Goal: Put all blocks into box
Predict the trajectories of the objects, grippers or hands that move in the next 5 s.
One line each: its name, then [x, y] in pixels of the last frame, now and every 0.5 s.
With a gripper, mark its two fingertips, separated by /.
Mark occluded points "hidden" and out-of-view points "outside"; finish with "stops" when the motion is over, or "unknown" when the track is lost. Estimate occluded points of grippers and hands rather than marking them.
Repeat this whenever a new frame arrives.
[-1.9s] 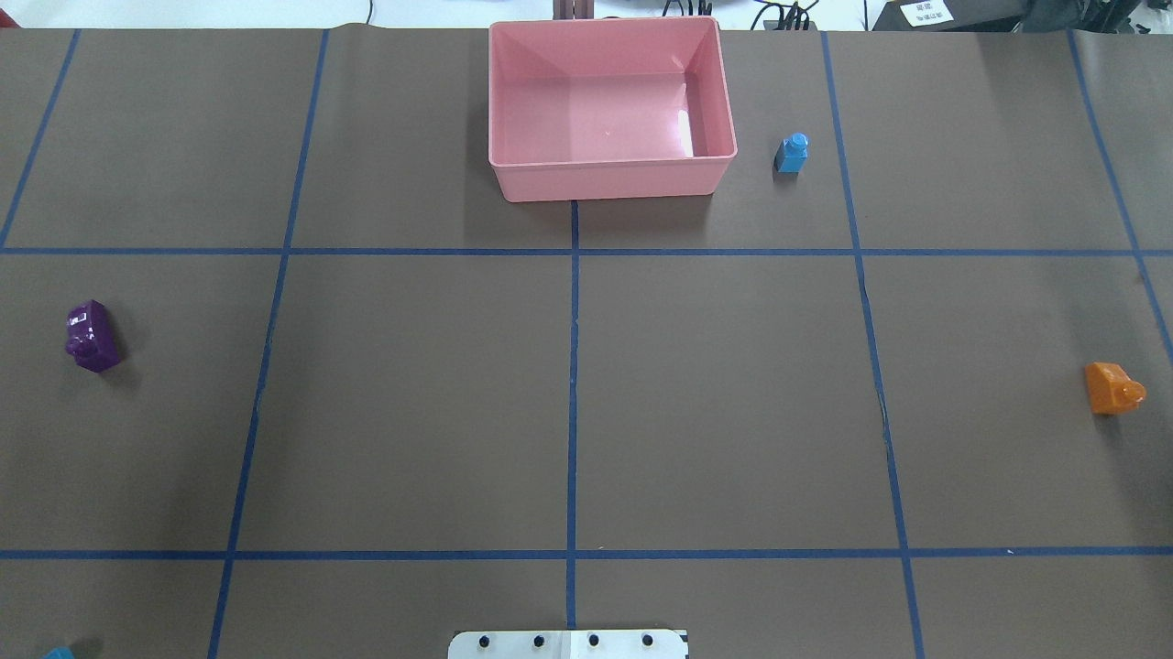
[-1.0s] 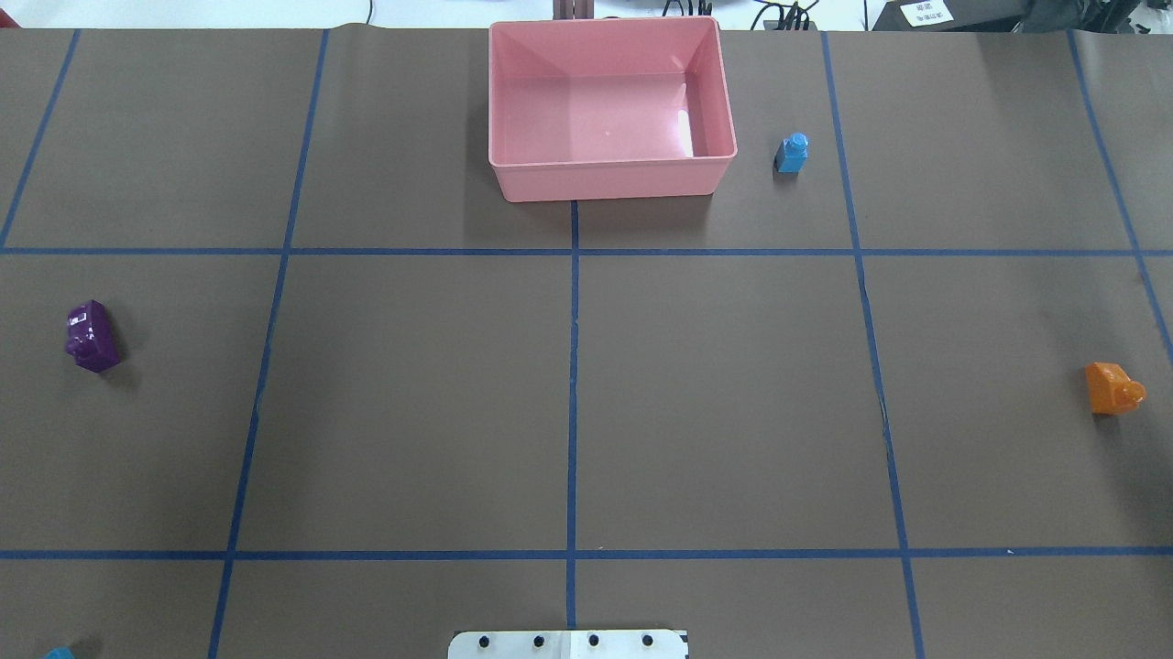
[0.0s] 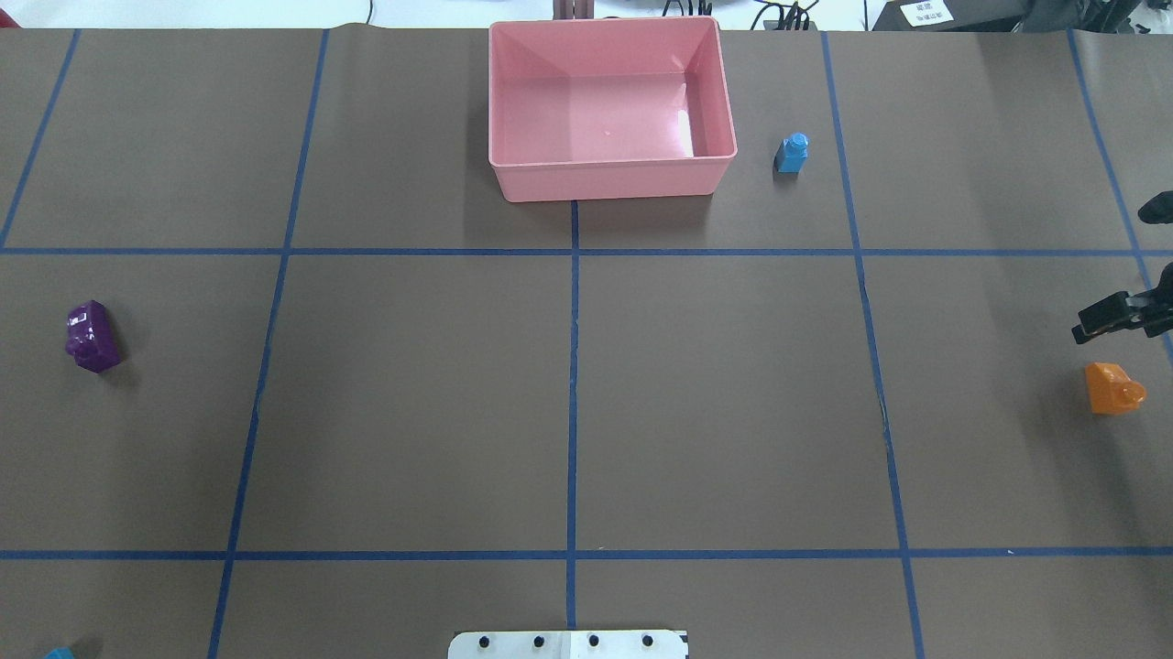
orange block: [1112, 388] [1112, 388] [1112, 388] [1114, 370] [1117, 276] [1078, 141] [992, 27] hidden hidden [687, 2] [663, 38]
purple block: [92, 337] [92, 337] [92, 337] [92, 337] [92, 337] [92, 337] [92, 337] [92, 337] [92, 337] [79, 352] [120, 299]
robot's left gripper: outside outside outside outside outside outside/[47, 282] [31, 305]/[101, 288] [50, 331]/[119, 314] [74, 346]/[126, 333] [70, 372]/[98, 364] [108, 324]/[136, 316]
robot's right gripper: [1075, 339]/[1140, 332] [1077, 384]/[1143, 376] [1088, 397]/[1141, 391] [1084, 385]/[1108, 383] [1096, 303]/[1122, 304] [1040, 139]/[1067, 143] [923, 9]/[953, 13] outside outside outside [633, 43]/[658, 39]

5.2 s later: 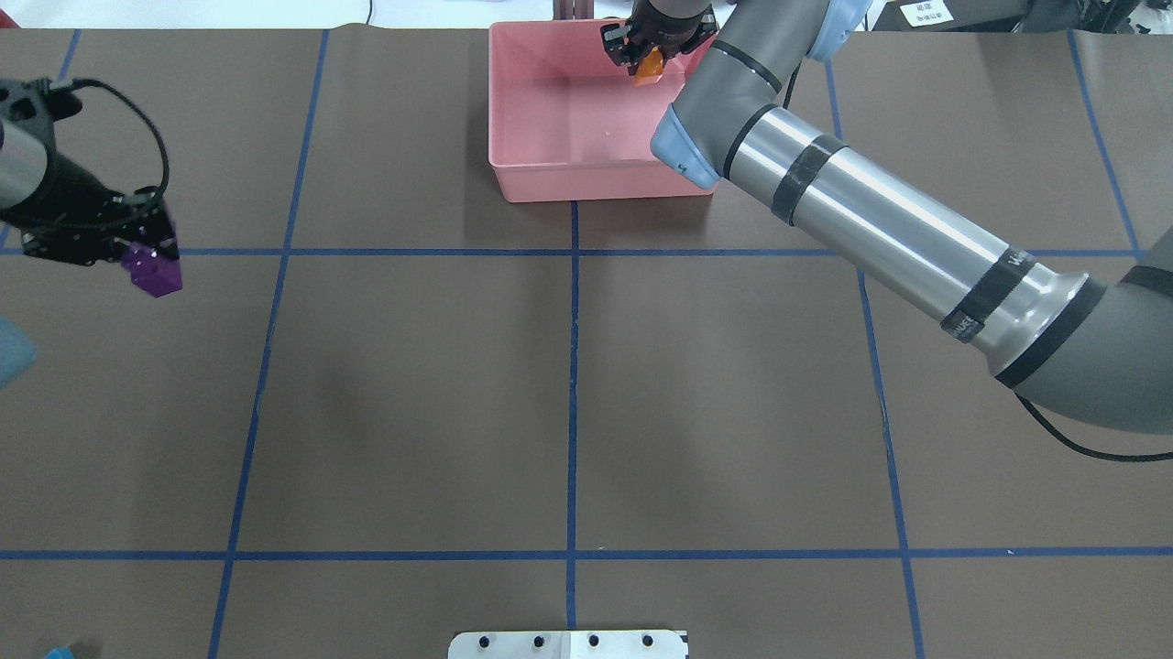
orange block: [647, 60] [641, 125] stops
purple block: [150, 262] [234, 156] [363, 56] [476, 45] [572, 41] [574, 67] [581, 75] [588, 94] [594, 119] stops
small blue block: hidden [792, 154] [792, 154] [792, 154] [792, 154] [792, 154] [792, 154] [795, 152] [803, 132] [791, 71] [742, 25]
robot's left gripper: [143, 275]/[171, 266] [215, 168]/[245, 155] [348, 65]/[378, 46] [499, 32]/[524, 12] [554, 50]/[577, 33] [557, 73]/[578, 58] [563, 81]/[584, 67] [568, 83]/[592, 67] [559, 88]/[617, 51] [533, 84]/[599, 51] [331, 171]/[408, 163]
robot's right gripper: [631, 68]/[654, 64] [626, 87]/[668, 80] [668, 22]/[733, 20] [766, 40]/[833, 32] [795, 123]/[856, 107] [795, 151]/[853, 133] [775, 162]/[830, 143] [774, 163]/[819, 149] [791, 140]/[812, 134] [791, 73]/[813, 69] [723, 18]/[748, 18]

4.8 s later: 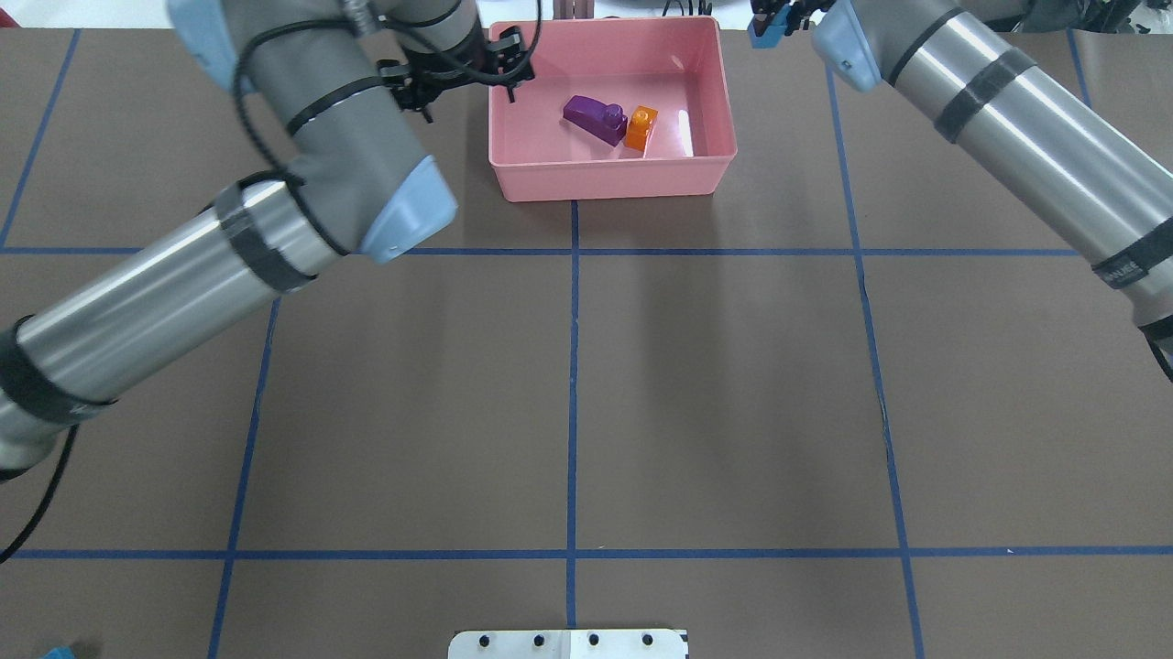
small blue block: [770, 27] [701, 21] [657, 49] [630, 72] [616, 81] stops
robot's left gripper: [427, 121]/[501, 103] [186, 256]/[267, 260] [32, 363]/[120, 377] outside/[59, 510] outside/[54, 610] outside/[55, 657] outside outside outside outside outside
robot's right gripper: [752, 30]/[776, 29] [682, 23]/[707, 22] [637, 57]/[661, 57] [618, 60]/[661, 61] [621, 48]/[691, 53] [696, 86]/[775, 85] [795, 148]/[881, 137] [879, 175]/[966, 155] [988, 216]/[1074, 188] [1093, 252]/outside outside

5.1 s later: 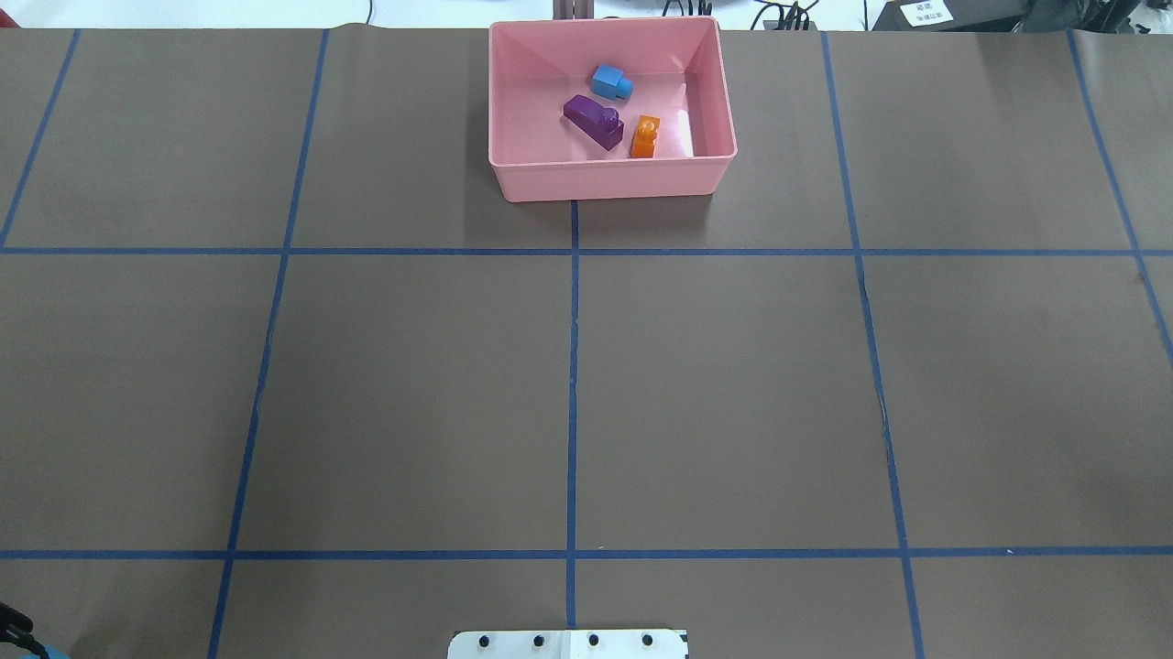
long blue block: [53, 655] [38, 650] [103, 553] [198, 376] [258, 234] [289, 141] [320, 99] [381, 48] [467, 36] [530, 54] [545, 79]
robot's left gripper: outside outside [85, 580]/[110, 584] [193, 373]/[219, 373] [260, 226]/[287, 222] [264, 146]/[291, 139] [294, 107]/[320, 99] [363, 42]/[390, 34] [444, 20]/[468, 12] [518, 42]/[542, 33] [540, 70]/[573, 59]

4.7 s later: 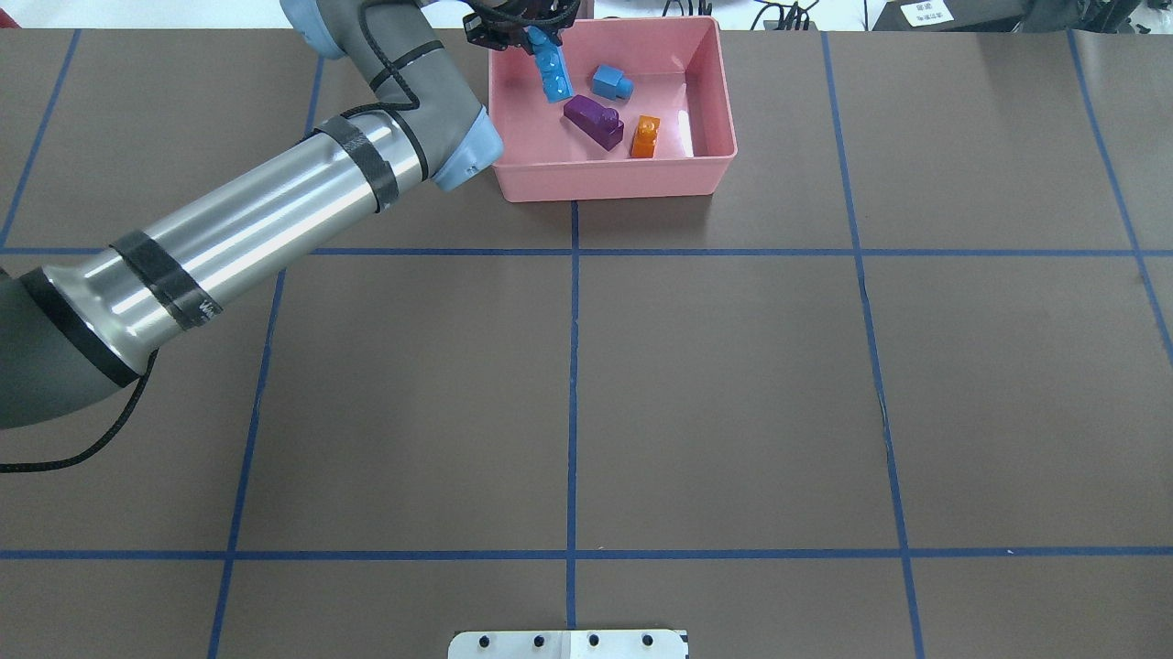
long blue block: [548, 62] [543, 88] [539, 113] [535, 132] stops
green block: hidden hidden hidden [1037, 96] [885, 83] [732, 70] [685, 88] [676, 134] stops
robot's left gripper: [529, 50]/[553, 42] [535, 74]/[586, 58] [501, 49]/[571, 31] [326, 42]/[402, 45] [104, 101]/[182, 125] outside/[53, 199] outside/[22, 222] outside outside outside outside
robot's right gripper: outside outside outside [966, 66]/[997, 67] [764, 50]/[791, 51] [692, 55]/[716, 53] [666, 56]/[703, 53] [690, 19]/[756, 12] [920, 65]/[980, 53] [1134, 202]/outside outside

